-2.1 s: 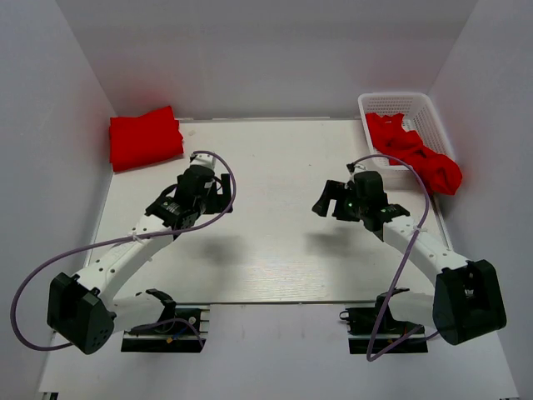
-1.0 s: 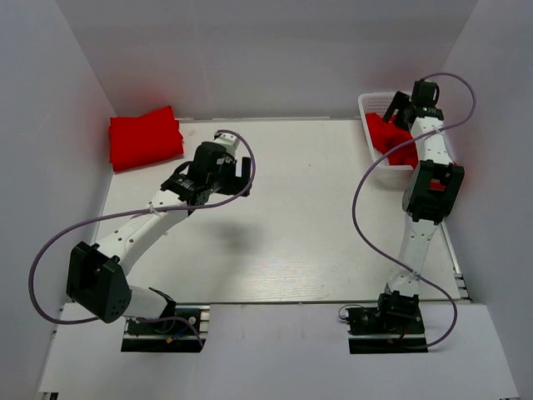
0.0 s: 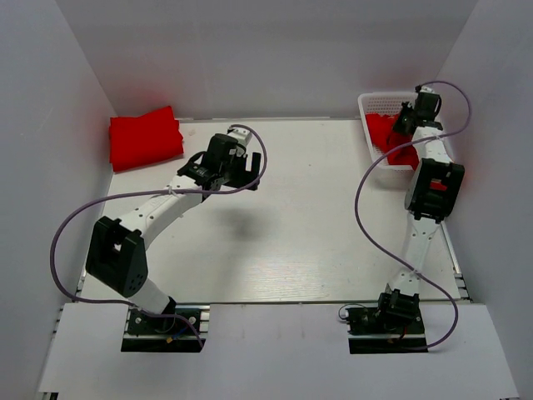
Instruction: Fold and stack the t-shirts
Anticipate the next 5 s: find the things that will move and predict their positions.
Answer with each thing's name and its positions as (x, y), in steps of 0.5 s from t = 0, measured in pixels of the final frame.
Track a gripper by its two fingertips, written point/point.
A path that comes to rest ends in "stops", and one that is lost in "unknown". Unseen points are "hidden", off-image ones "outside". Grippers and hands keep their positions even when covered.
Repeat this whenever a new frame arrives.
red t-shirt: (412, 153) (399, 112) (369, 83) (311, 127) (285, 214) (286, 217) (286, 217) (286, 217) (285, 217) (284, 215) (285, 174)
robot's left gripper: (234, 175)/(258, 180) (234, 175)/(259, 180) (222, 183)/(248, 184) (207, 185)/(235, 183) (199, 199)/(227, 195) (204, 210)/(231, 208) (211, 219)/(237, 219) (221, 232)/(244, 232) (234, 228)/(241, 228) (239, 225)/(239, 225) (221, 172)/(221, 172)
robot's right gripper: (395, 126)/(395, 126) (418, 53)/(418, 53) (416, 4)/(416, 4) (327, 50)/(327, 50) (291, 196)/(293, 196) (292, 187)/(313, 183) (311, 175)/(335, 174) (323, 194)/(347, 197) (319, 189)/(341, 193) (324, 192)/(325, 192) (341, 146)/(341, 146)

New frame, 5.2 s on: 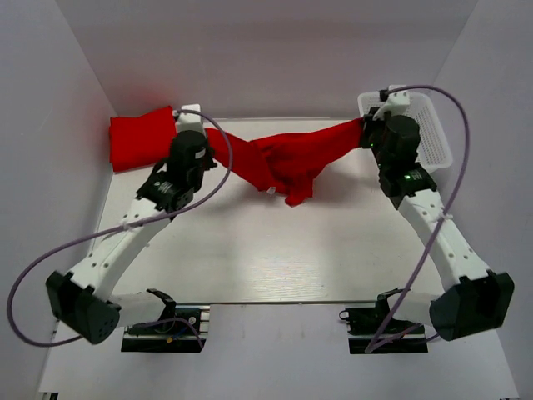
red t-shirt: (285, 156) (284, 158) (274, 175) (270, 199) (267, 210) (262, 202) (262, 202) (262, 202) (265, 197) (269, 189) (267, 189)
robot's left gripper: (203, 147)/(203, 147) (143, 112)/(143, 112) (46, 100)/(46, 100) (143, 77)/(143, 77) (193, 135)/(193, 135) (177, 119)/(200, 116) (191, 128)/(217, 125) (214, 186)/(237, 183) (217, 170)/(239, 167) (228, 143)/(248, 144) (212, 142)/(236, 142)
robot's right gripper: (363, 121)/(363, 121) (427, 88)/(427, 88) (505, 96)/(505, 96) (387, 113)/(387, 113) (331, 143)/(331, 143) (314, 125)/(335, 127) (321, 128)/(344, 129) (309, 166)/(328, 168) (320, 184)/(339, 189) (319, 216)/(338, 224) (326, 184)/(348, 190)

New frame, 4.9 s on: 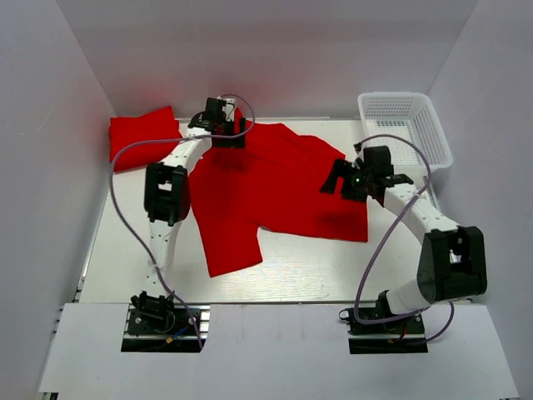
red t-shirt: (267, 189) (267, 189) (267, 189) (267, 189) (267, 189) (269, 187) (274, 183) (277, 174) (275, 139) (255, 148) (256, 200)
robot's left gripper: (222, 145)/(244, 146) (199, 218)/(223, 211) (199, 281)/(222, 271) (212, 275)/(229, 267) (227, 266)/(227, 266) (214, 247)/(214, 247) (202, 234)/(202, 234) (200, 173)/(200, 173) (159, 79)/(159, 79) (40, 15)/(40, 15) (39, 1)/(39, 1)
robot's right gripper: (321, 190)/(342, 196) (345, 204)/(368, 215) (351, 214)/(374, 225) (352, 231)/(375, 244) (351, 233)/(370, 246) (357, 233)/(357, 233) (367, 236)/(367, 236) (368, 200)/(368, 200) (398, 118)/(398, 118) (466, 108)/(466, 108) (464, 127)/(464, 127)

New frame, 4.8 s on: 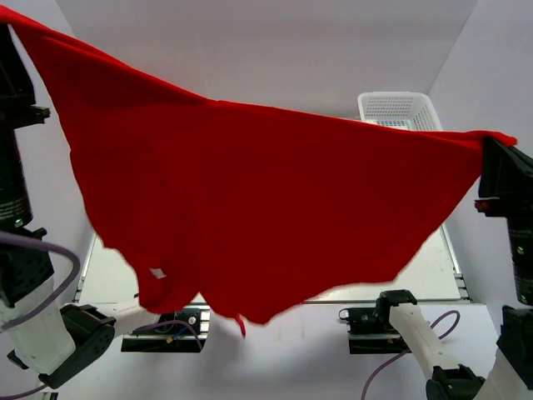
red t-shirt: (247, 188) (279, 228) (275, 219) (272, 212) (273, 213) (275, 218) (276, 222) (277, 225) stops
robot's left gripper: outside (172, 71)/(172, 71) (205, 134)/(205, 134) (201, 121)/(201, 121) (202, 145)/(202, 145) (210, 186)/(210, 186) (211, 196)/(211, 196) (219, 226)/(219, 226) (215, 237)/(229, 233) (210, 212)/(234, 208) (210, 191)/(232, 185)
robot's right gripper: (491, 129)/(491, 129) (383, 145)/(383, 145) (350, 154)/(350, 154) (346, 134)/(346, 134) (347, 136)/(347, 136) (351, 140)/(351, 140) (356, 143)/(356, 143) (357, 161)/(357, 161) (354, 172)/(361, 173) (341, 167)/(364, 169) (328, 164)/(349, 164)

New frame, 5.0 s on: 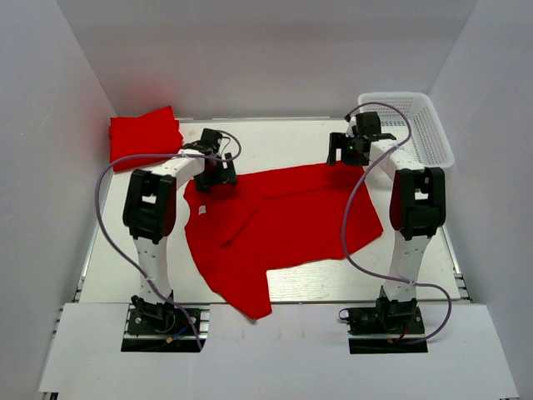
red t-shirt: (277, 227) (266, 218) (257, 195) stops
robot's left gripper: (210, 191)/(232, 185) (200, 179)/(222, 172) (204, 151)/(225, 147) (195, 145)/(219, 142) (184, 246)/(210, 238) (196, 269)/(213, 260) (206, 266)/(206, 266) (206, 260)/(206, 260) (206, 260)/(206, 260) (205, 259)/(205, 259) (205, 241)/(205, 241)
robot's right gripper: (328, 164)/(349, 164) (324, 161)/(344, 164) (322, 154)/(342, 156) (313, 154)/(336, 151) (329, 199)/(353, 201) (336, 203)/(360, 210) (337, 216)/(360, 224) (325, 222)/(346, 231) (332, 220)/(347, 228) (342, 229)/(345, 230) (344, 232)/(344, 232)

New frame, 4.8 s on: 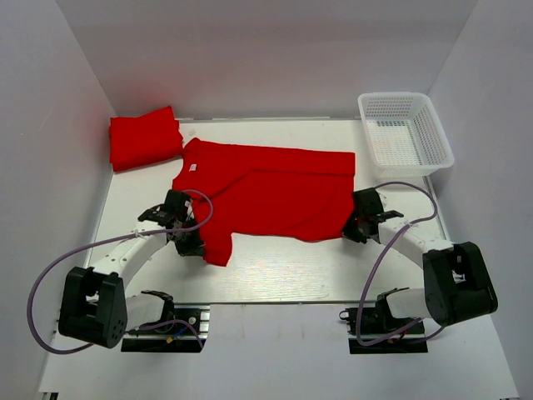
red t-shirt: (259, 195) (261, 190) (262, 183) (262, 177) (261, 175) stops
robot's left gripper: (205, 253)/(205, 253) (207, 220)/(207, 220) (209, 184)/(209, 184) (209, 162)/(209, 162) (210, 147)/(210, 147) (208, 146)/(208, 146) (199, 143)/(221, 142) (199, 161)/(222, 159) (200, 178)/(223, 173) (198, 185)/(220, 180) (193, 186)/(216, 180)
robot's right gripper: (345, 234)/(345, 234) (343, 223)/(343, 223) (343, 205)/(343, 205) (344, 191)/(344, 191) (343, 185)/(343, 185) (344, 178)/(344, 178) (330, 167)/(352, 176) (312, 175)/(333, 180) (297, 185)/(317, 189) (307, 166)/(326, 175) (325, 146)/(346, 156)

